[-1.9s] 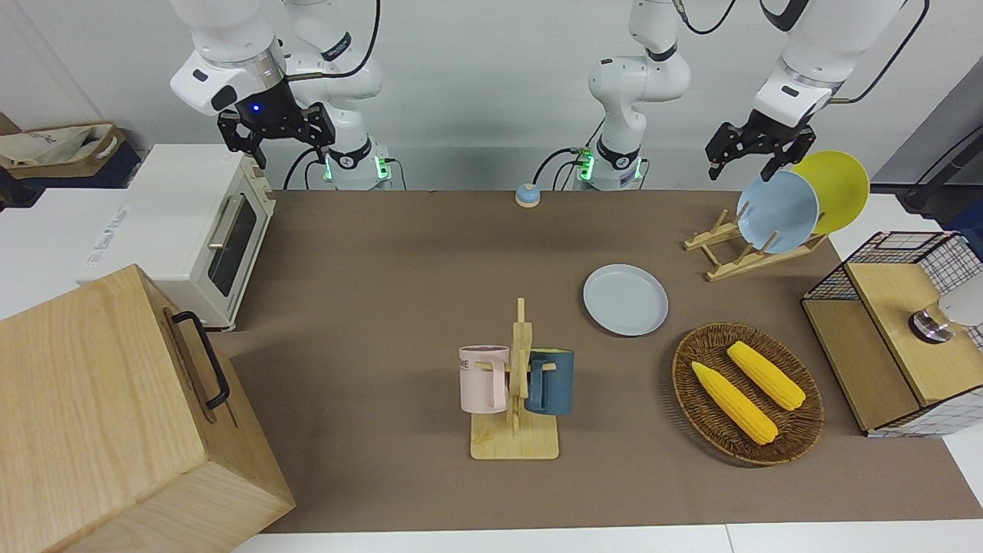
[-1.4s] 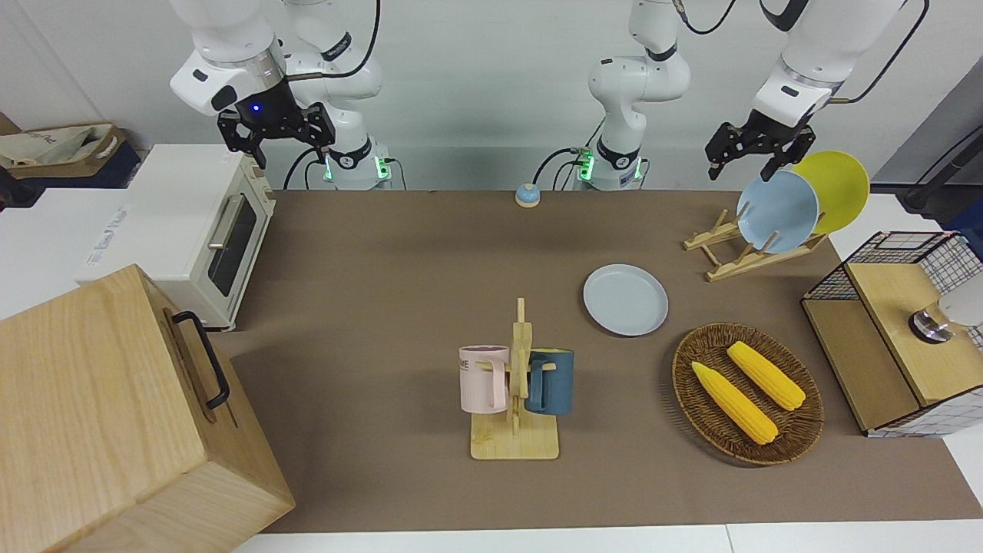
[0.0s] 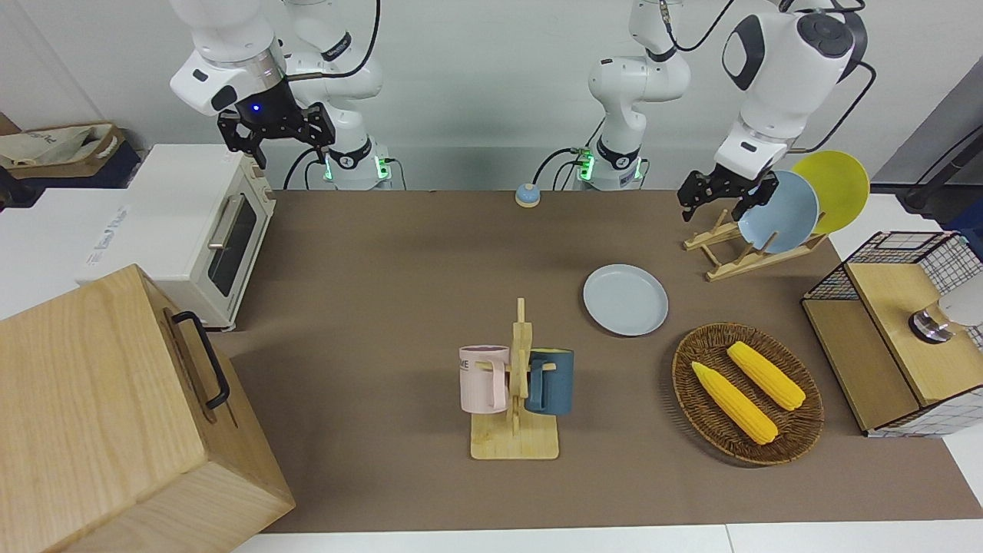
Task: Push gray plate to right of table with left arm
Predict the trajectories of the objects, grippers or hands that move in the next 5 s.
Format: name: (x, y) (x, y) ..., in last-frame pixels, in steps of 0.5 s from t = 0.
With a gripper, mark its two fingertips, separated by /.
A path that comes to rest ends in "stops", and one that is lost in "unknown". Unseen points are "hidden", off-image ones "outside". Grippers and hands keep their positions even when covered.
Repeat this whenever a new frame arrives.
right gripper: (687, 221)/(736, 221) (674, 244)/(721, 243) (665, 261)/(710, 259) (657, 273)/(699, 271) (651, 279)/(692, 277) (644, 287)/(685, 284) (640, 294)/(680, 291) (639, 298)/(677, 295) (641, 300)/(674, 297) (648, 300)/(669, 298) (646, 299)/(662, 297)

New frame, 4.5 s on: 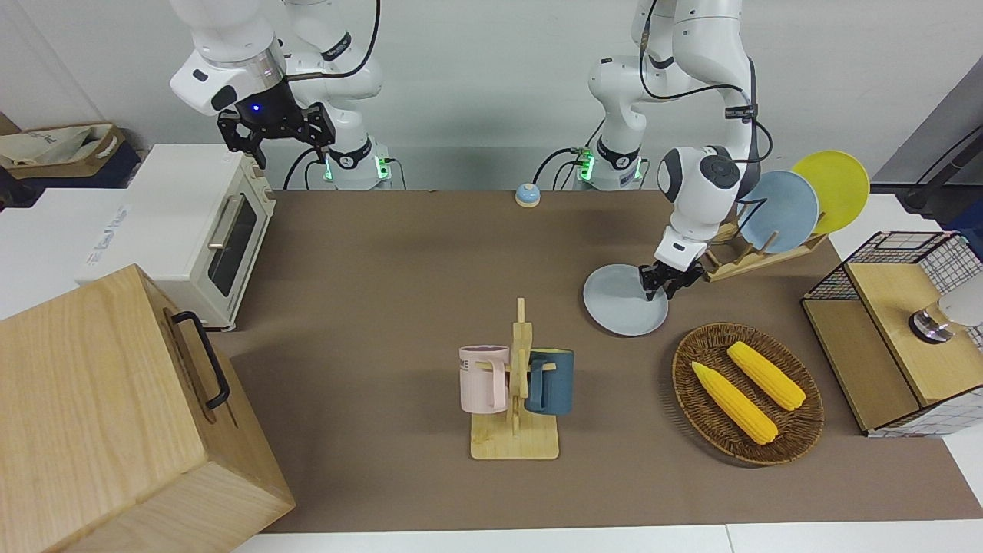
gray plate: (625, 300) (620, 300) (614, 300) (605, 299) (581, 296) (558, 293) (536, 290) (517, 287) (498, 285) (471, 283) (443, 281)
right gripper: (648, 300)/(670, 298) (647, 299)/(663, 297) (645, 298)/(655, 297) (639, 297)/(645, 296) (615, 293)/(621, 292) (590, 289)/(596, 288) (569, 286)/(576, 284) (549, 282)/(555, 280) (531, 280)/(537, 278) (503, 277)/(509, 275) (475, 274)/(481, 272)

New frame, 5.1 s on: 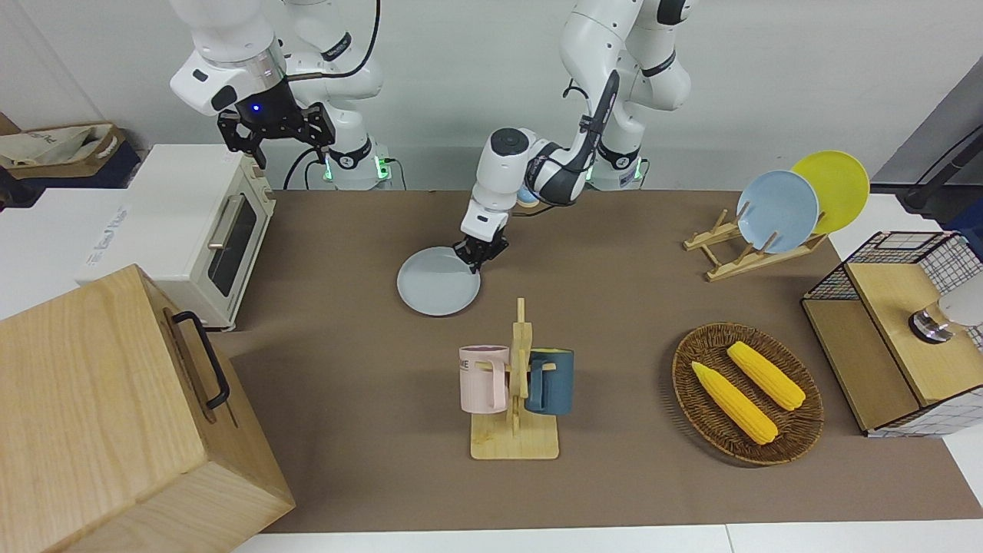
gray plate: (439, 281) (422, 280) (413, 283) stops
right gripper: (472, 273)/(478, 272) (453, 274)/(461, 272) (439, 278)/(456, 275) (435, 278)/(463, 272) (436, 275)/(473, 268) (452, 271)/(491, 263) (480, 261)/(522, 254) (524, 245)/(569, 240) (572, 231)/(619, 227) (620, 213)/(668, 212) (667, 195)/(715, 197)

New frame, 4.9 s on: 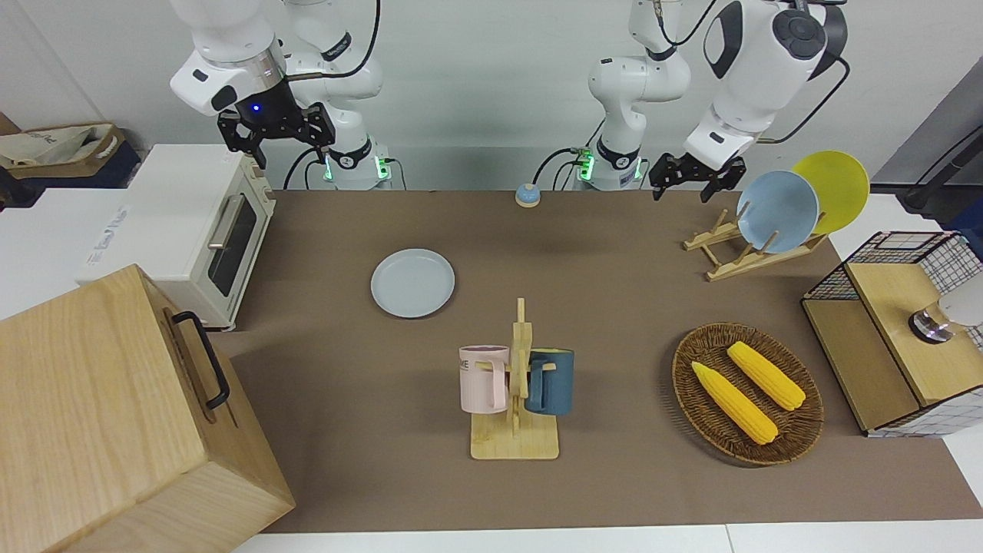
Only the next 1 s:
right gripper: (656, 200)/(703, 201) (696, 182)/(747, 185) (720, 166)/(774, 167)

